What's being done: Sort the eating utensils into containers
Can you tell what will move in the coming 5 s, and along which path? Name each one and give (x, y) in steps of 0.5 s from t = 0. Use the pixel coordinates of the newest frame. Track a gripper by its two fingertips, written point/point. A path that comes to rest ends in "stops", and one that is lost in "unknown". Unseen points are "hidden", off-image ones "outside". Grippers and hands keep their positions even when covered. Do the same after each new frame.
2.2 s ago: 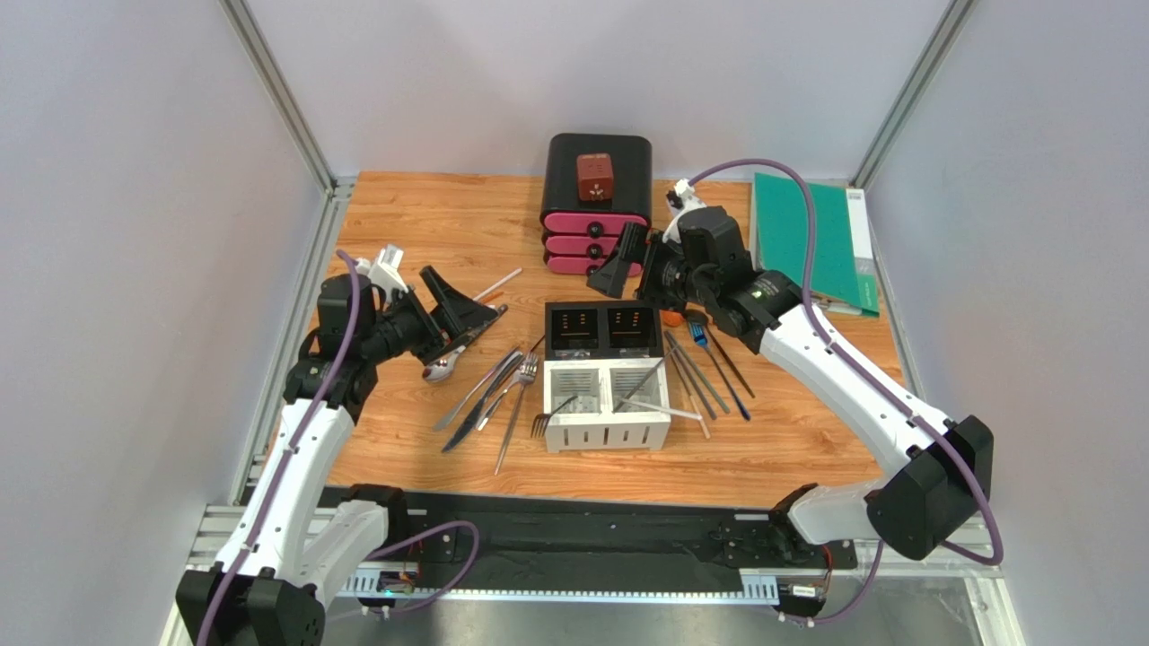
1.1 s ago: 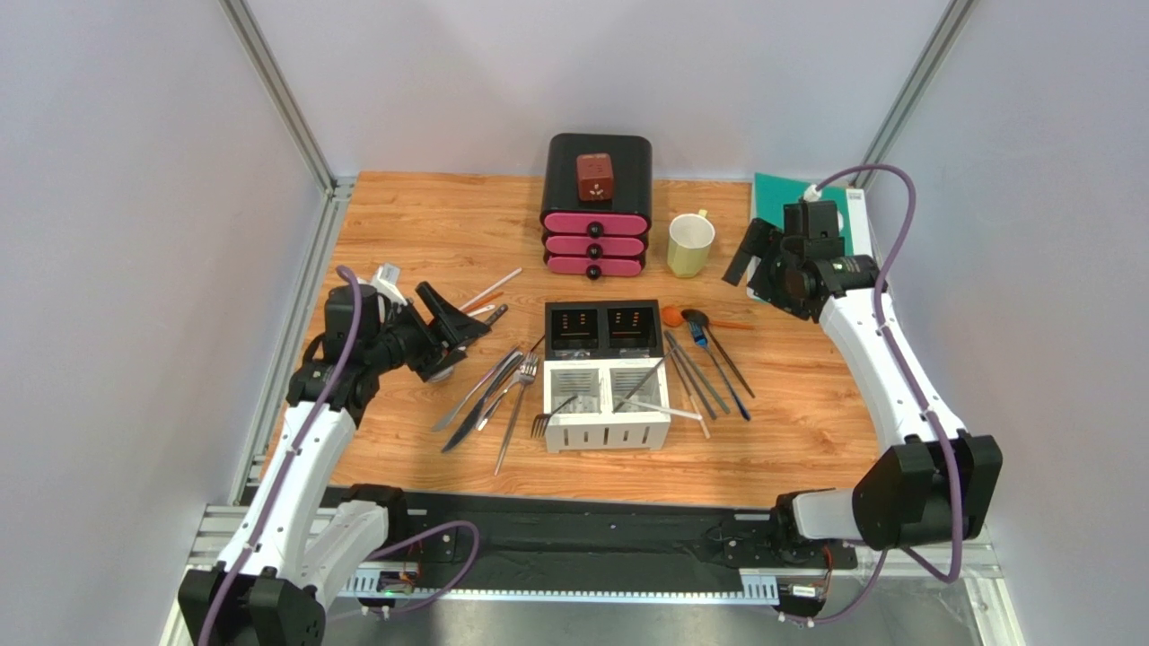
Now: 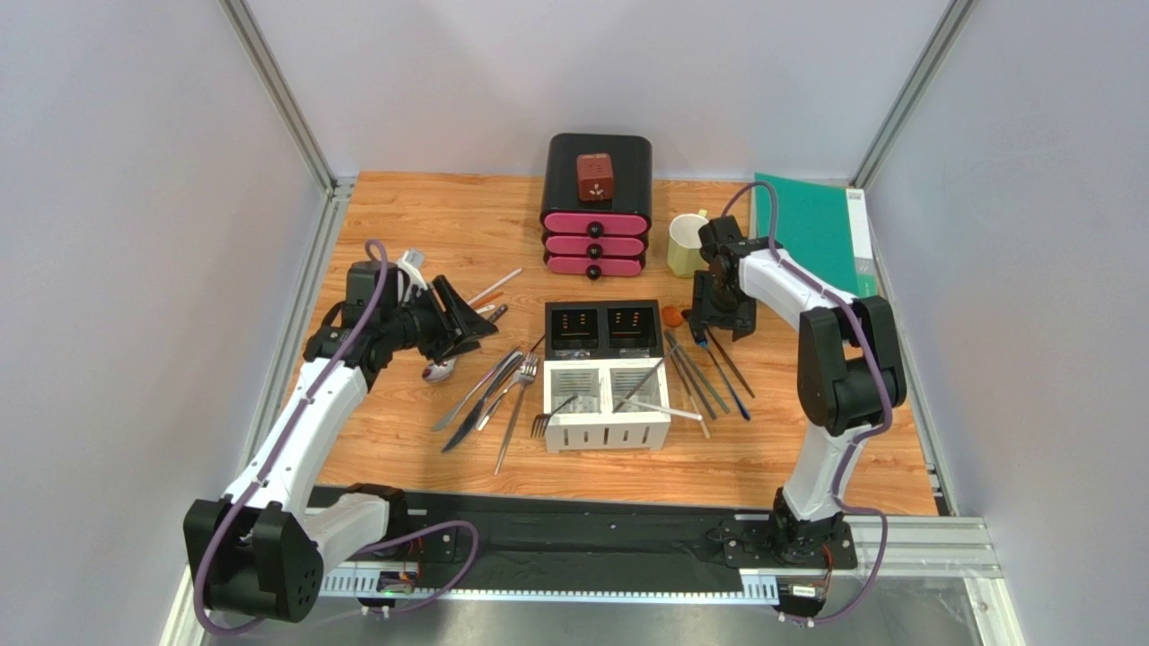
black spoon: (720, 352) (721, 350) (725, 350) (718, 357) (727, 380) (735, 373) (730, 320) (687, 250) (653, 264) (630, 284) (625, 299)
blue fork: (720, 370) (718, 370) (705, 369) (695, 367) stops
robot's left gripper: (480, 342)/(496, 329) (473, 343)/(490, 330) (471, 343)/(488, 330) (470, 353)/(487, 339) (471, 366)/(488, 352) (467, 371)/(483, 357) (461, 394)/(478, 381) (458, 406)/(475, 392) (450, 409)/(468, 394) (446, 414)/(465, 399) (435, 419)/(456, 405)
robot's right gripper: (705, 335)/(735, 337) (705, 332)/(734, 333) (714, 333)/(729, 334) (718, 334)/(718, 334) (726, 363)/(727, 363) (739, 354)/(739, 354) (739, 309)/(739, 309) (690, 227)/(691, 227) (644, 234)/(645, 234) (627, 283)/(627, 283) (622, 300)/(623, 300)

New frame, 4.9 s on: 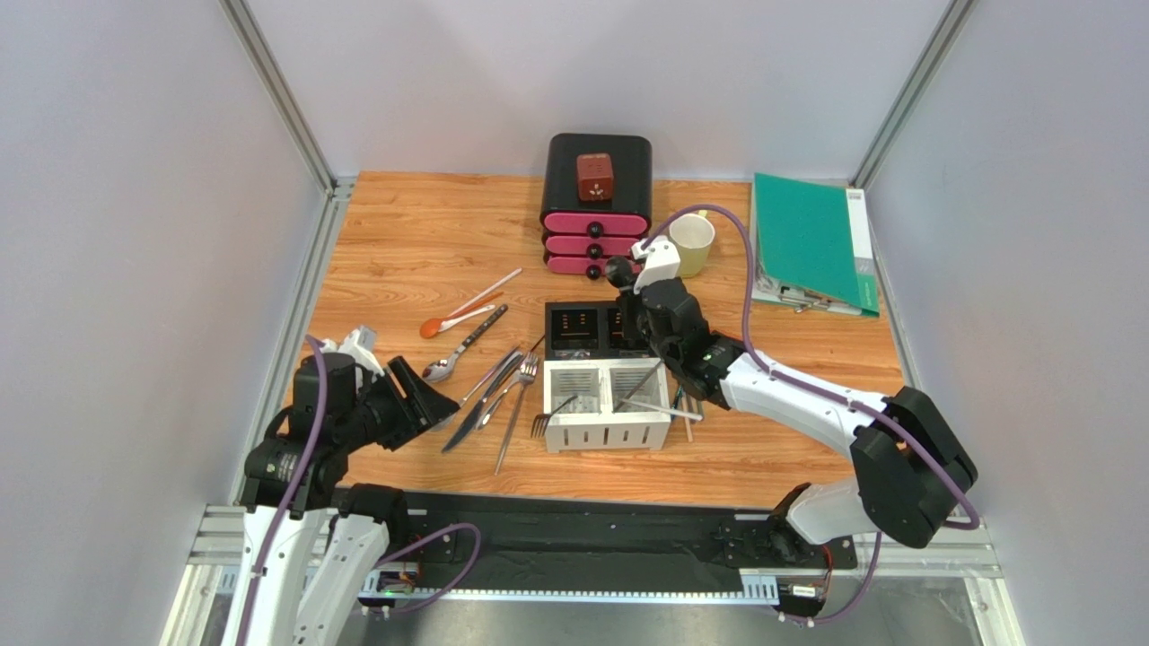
robot's right gripper: (622, 299)/(623, 299) (623, 300)/(626, 300) (629, 323)/(647, 321) (623, 322)/(650, 318) (605, 312)/(639, 304) (592, 305)/(629, 294) (583, 303)/(619, 292) (596, 294)/(606, 291) (619, 292)/(620, 291) (638, 299)/(638, 299) (624, 303)/(649, 300)

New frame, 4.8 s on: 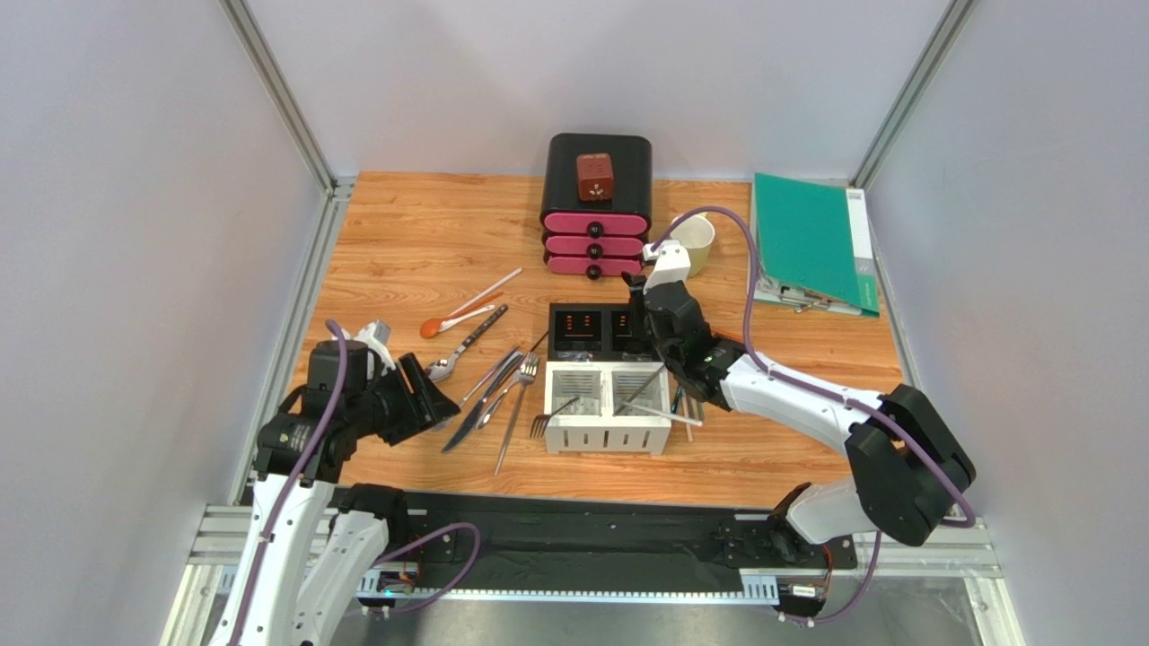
black spoon: (634, 307) (625, 310) (605, 312) stops
pale yellow mug: (689, 244) (689, 244) (689, 244) (689, 244) (689, 244) (689, 244) (689, 244) (689, 244) (690, 242) (691, 237) (714, 234)
robot's left gripper: (435, 420)/(458, 408) (433, 423)/(456, 411) (442, 425)/(462, 412) (445, 419)/(465, 405) (448, 409)/(468, 395) stops
robot's right gripper: (632, 301)/(643, 300) (629, 307)/(657, 304) (680, 292)/(718, 294) (725, 318)/(757, 324) (715, 310)/(748, 313) (710, 327)/(750, 326) (713, 325)/(750, 323) (706, 332)/(741, 329) (712, 294)/(712, 294) (720, 306)/(720, 306) (736, 313)/(736, 313)

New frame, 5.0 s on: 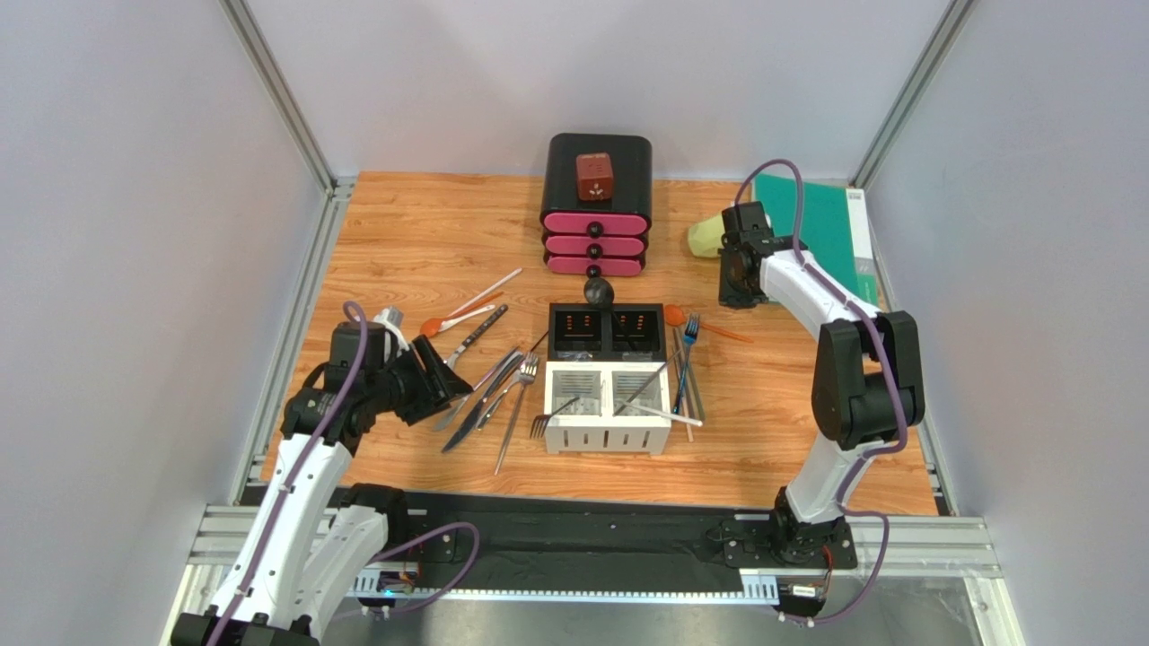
pale yellow mug: (716, 233) (723, 242) (724, 245) (722, 242) (720, 235) (724, 231) (732, 230) (731, 226) (724, 251) stops
robot's right gripper: (736, 306)/(736, 306) (723, 276)/(737, 278) (732, 240)/(762, 248) (729, 246)/(758, 256) (718, 241)/(743, 250) (718, 225)/(719, 225) (720, 233)/(722, 233) (713, 229)/(715, 230) (709, 253)/(711, 254) (710, 261)/(716, 262) (697, 245)/(709, 247)

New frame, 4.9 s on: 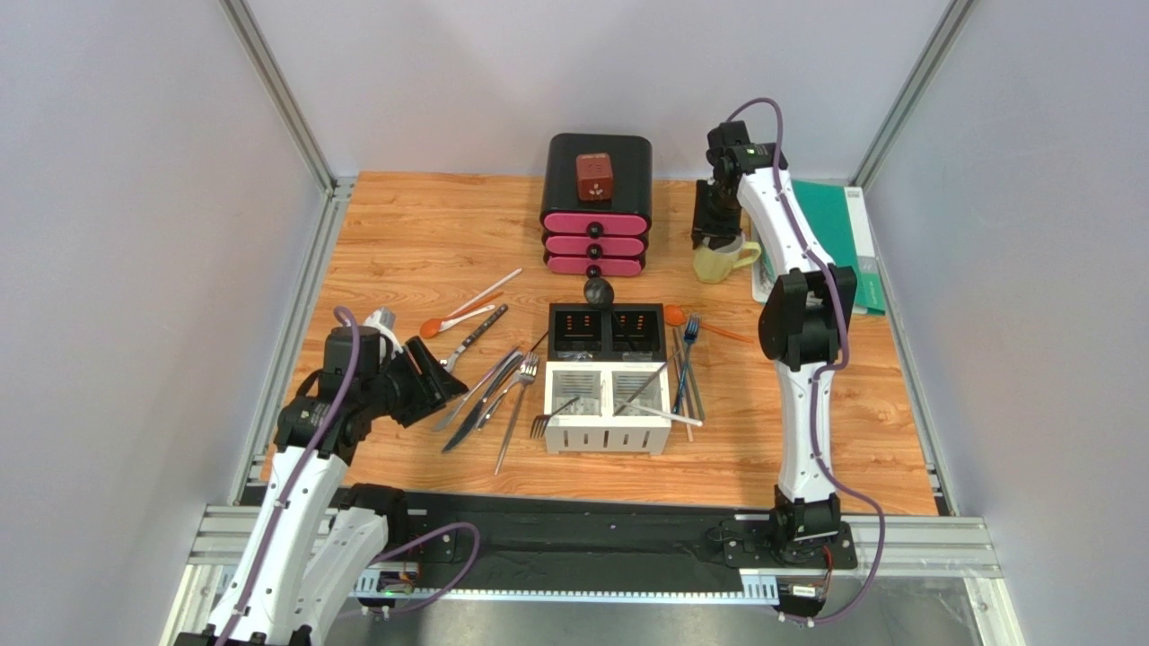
pale yellow mug: (722, 257) (720, 253) (717, 250) (716, 249) (713, 249) (709, 248) (699, 261) (706, 269) (712, 278) stops
robot's right gripper: (699, 247)/(711, 249) (697, 228)/(712, 230) (737, 268)/(741, 268) (706, 320)/(740, 321) (693, 328)/(724, 320) (686, 323)/(714, 316) (687, 347)/(714, 341) (687, 351)/(715, 346) (687, 329)/(716, 324) (696, 301)/(728, 295) (699, 289)/(731, 284)

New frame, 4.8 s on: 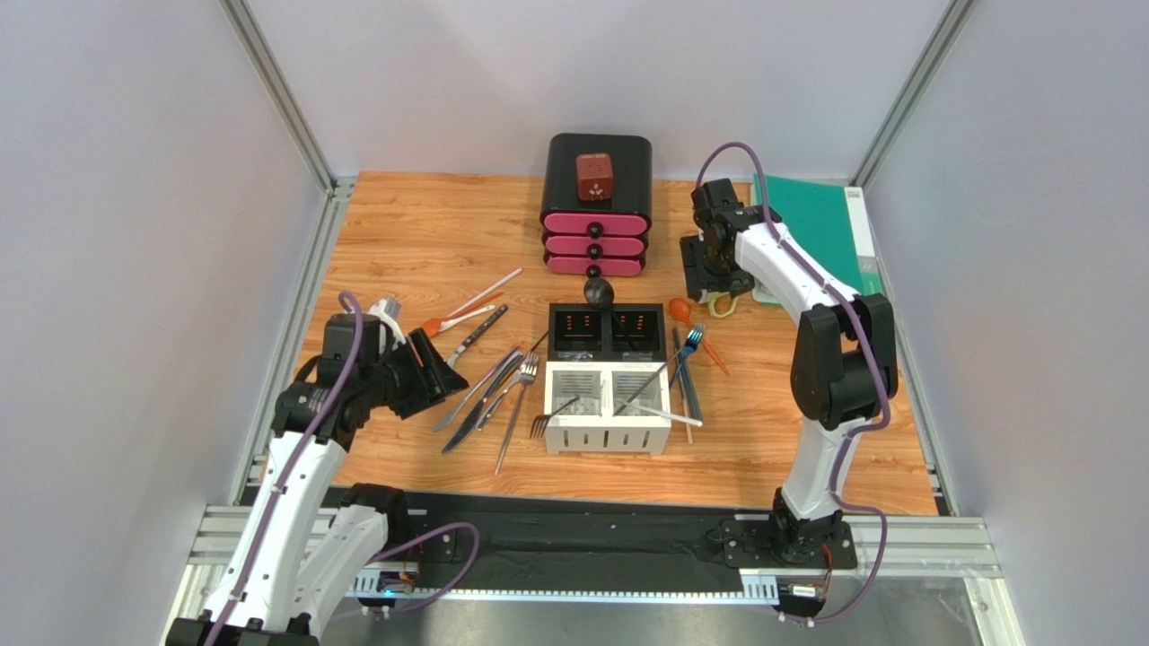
pale yellow mug: (715, 285) (715, 285) (713, 277) (697, 262) (691, 248) (700, 244) (706, 248) (709, 246) (709, 239) stops
robot's right gripper: (701, 299)/(733, 295) (692, 271)/(724, 264) (718, 275)/(733, 270) (726, 251)/(727, 251) (719, 247)/(719, 247) (722, 243)/(725, 243) (720, 237)/(738, 237) (718, 223)/(737, 224) (717, 217)/(738, 217) (715, 211)/(737, 212) (726, 199)/(751, 201)

